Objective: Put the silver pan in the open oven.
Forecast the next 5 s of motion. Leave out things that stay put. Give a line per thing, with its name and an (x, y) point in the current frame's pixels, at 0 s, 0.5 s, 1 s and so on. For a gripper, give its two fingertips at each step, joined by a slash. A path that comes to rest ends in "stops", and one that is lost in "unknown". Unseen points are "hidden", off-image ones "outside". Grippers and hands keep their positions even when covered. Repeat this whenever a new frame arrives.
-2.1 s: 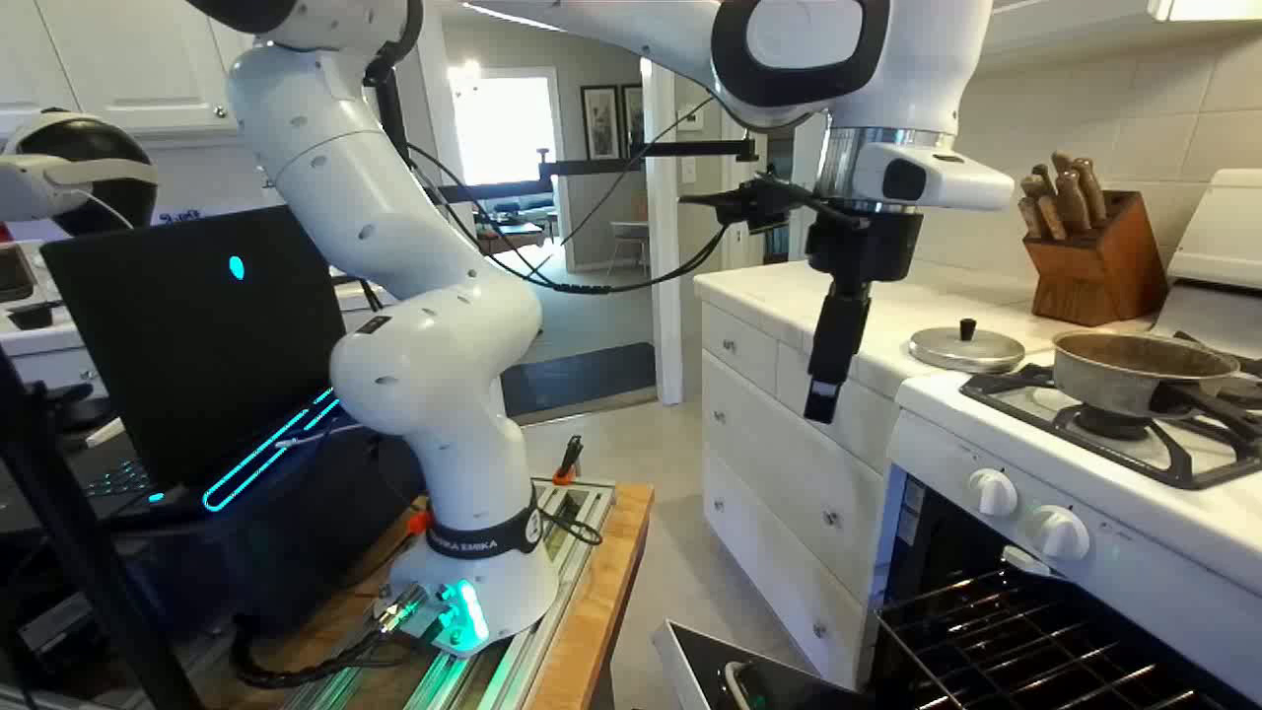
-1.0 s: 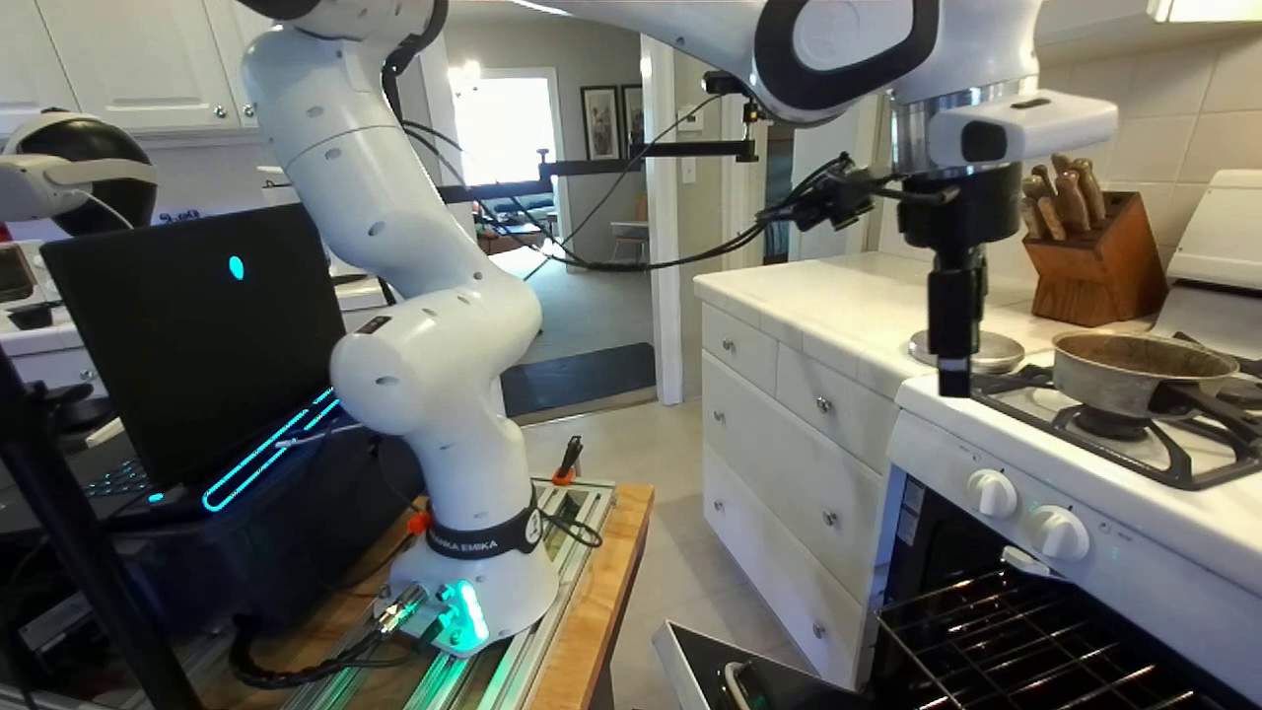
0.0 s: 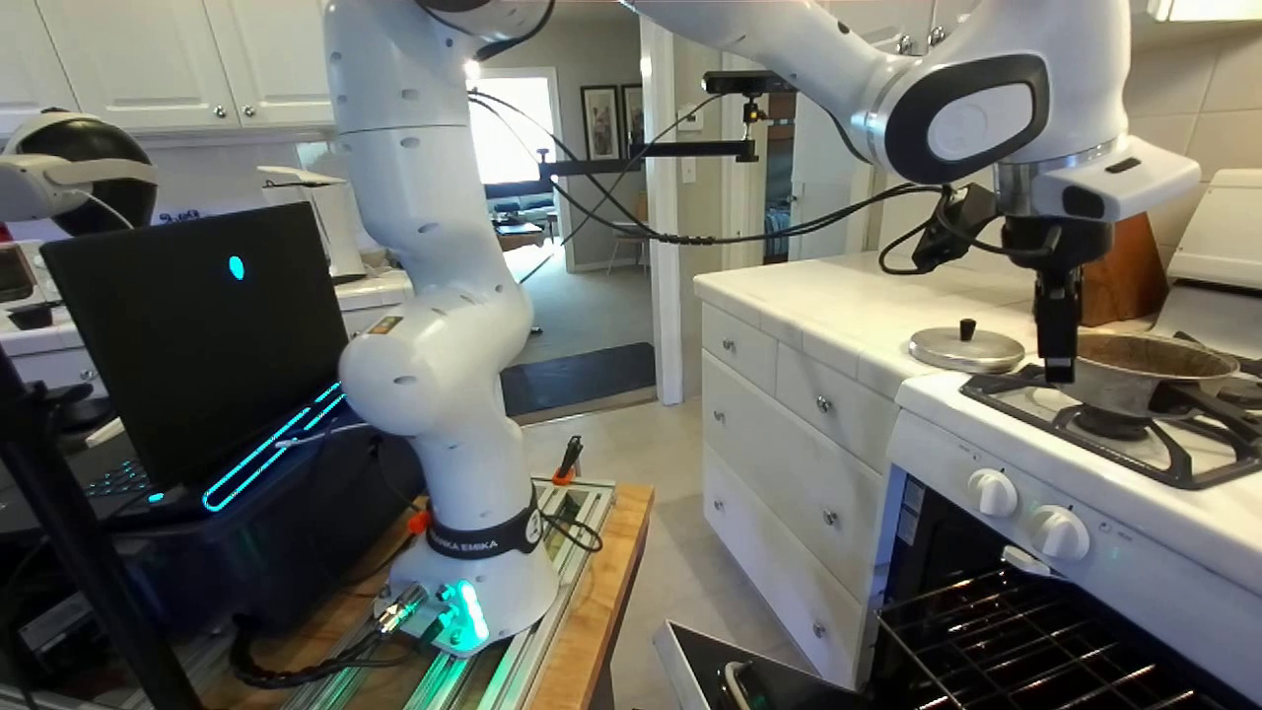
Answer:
silver pan with black handle: (1148, 377) (1148, 377) (1148, 377) (1142, 376) (1133, 375) (1123, 379) (1111, 385) (1099, 392) (1054, 397) (1004, 426) (967, 487)
gripper: (1062, 380)/(1066, 333) (1086, 364)/(1093, 316) (1117, 386)/(1123, 337) (1110, 414)/(1114, 371) (1112, 401)/(1113, 383) (1120, 395)/(1120, 392) (1124, 403)/(1124, 400) (1100, 403)/(1100, 400) (1053, 403)/(1053, 400) (997, 423)/(997, 420) (963, 498)/(962, 494)

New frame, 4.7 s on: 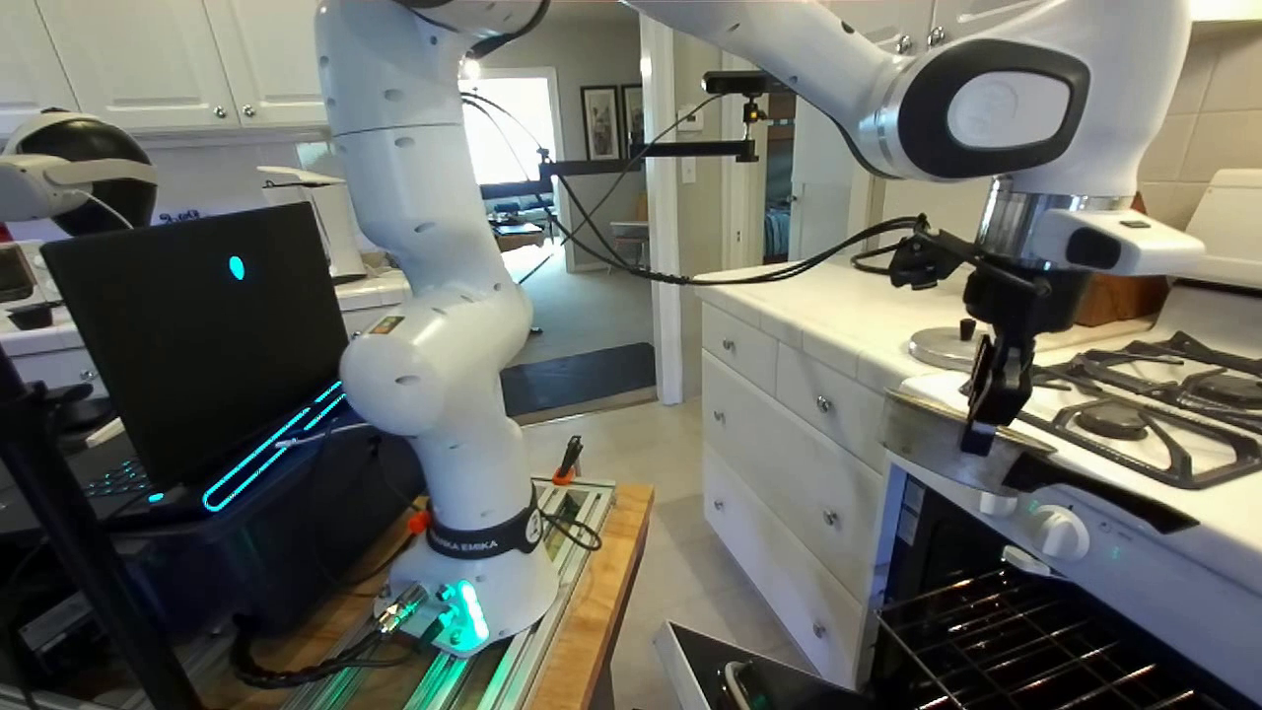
silver pan with black handle: (982, 448) (956, 521) (949, 586) (958, 604) (957, 608) (956, 618) (973, 632) (991, 644) (1003, 647) (1010, 646) (1023, 652)
gripper: (976, 455)/(975, 452) (954, 537)/(953, 533) (947, 621)/(947, 616) (954, 644)/(954, 638) (954, 644)/(954, 638) (949, 655)/(948, 650) (983, 672)/(983, 666) (1008, 685)/(1006, 679) (1020, 695)/(1018, 689) (1033, 694)/(1031, 688) (1053, 707)/(1051, 702)

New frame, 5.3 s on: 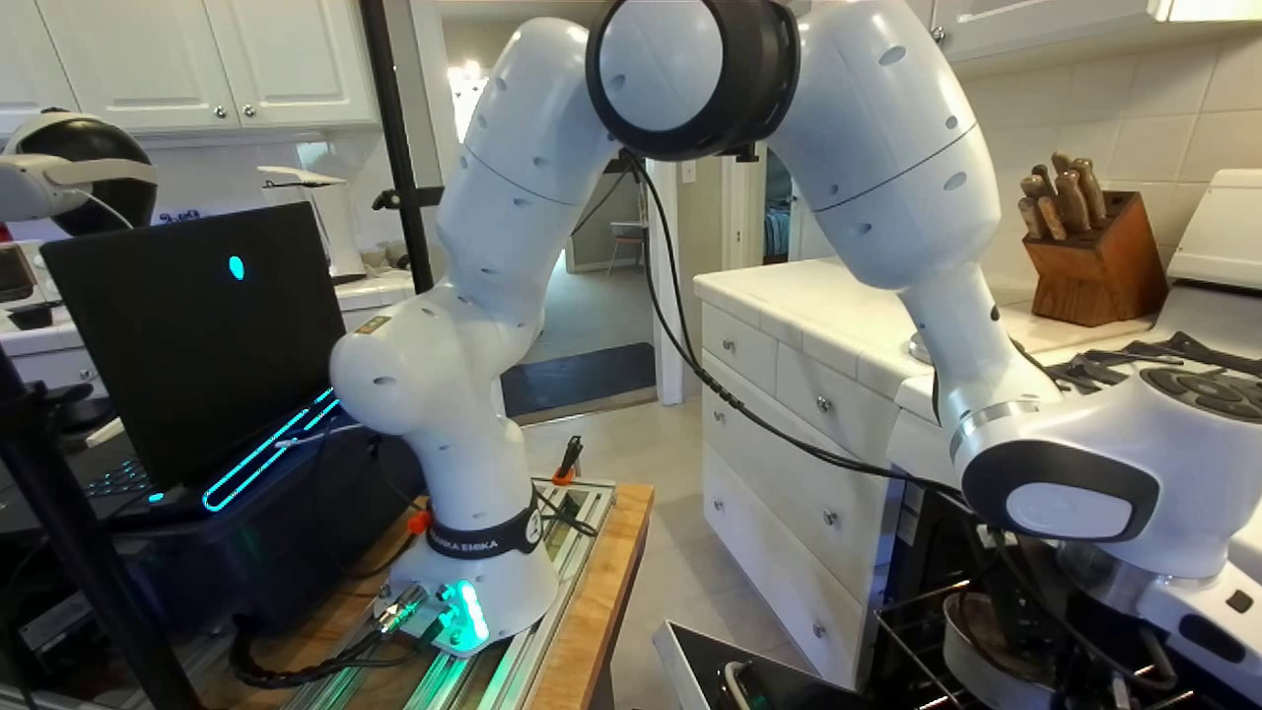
silver pan with black handle: (1029, 657) (1041, 663) (1046, 667) (1050, 671) (1056, 674) stops
gripper: outside/(1060, 708) outside outside outside outside outside outside outside outside outside outside

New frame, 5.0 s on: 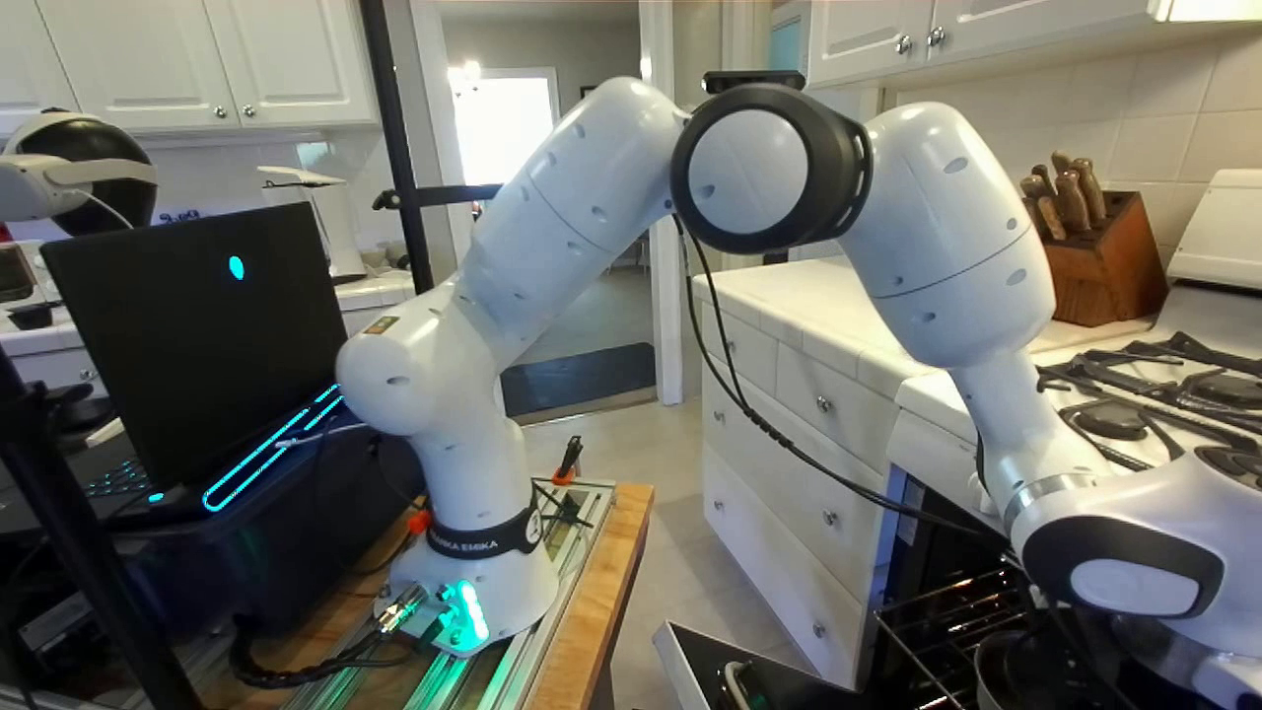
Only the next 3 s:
gripper: outside outside outside/(1008, 703) outside/(938, 630) (963, 642)/(909, 567) (971, 590)/(908, 524) (979, 571)/(913, 508)

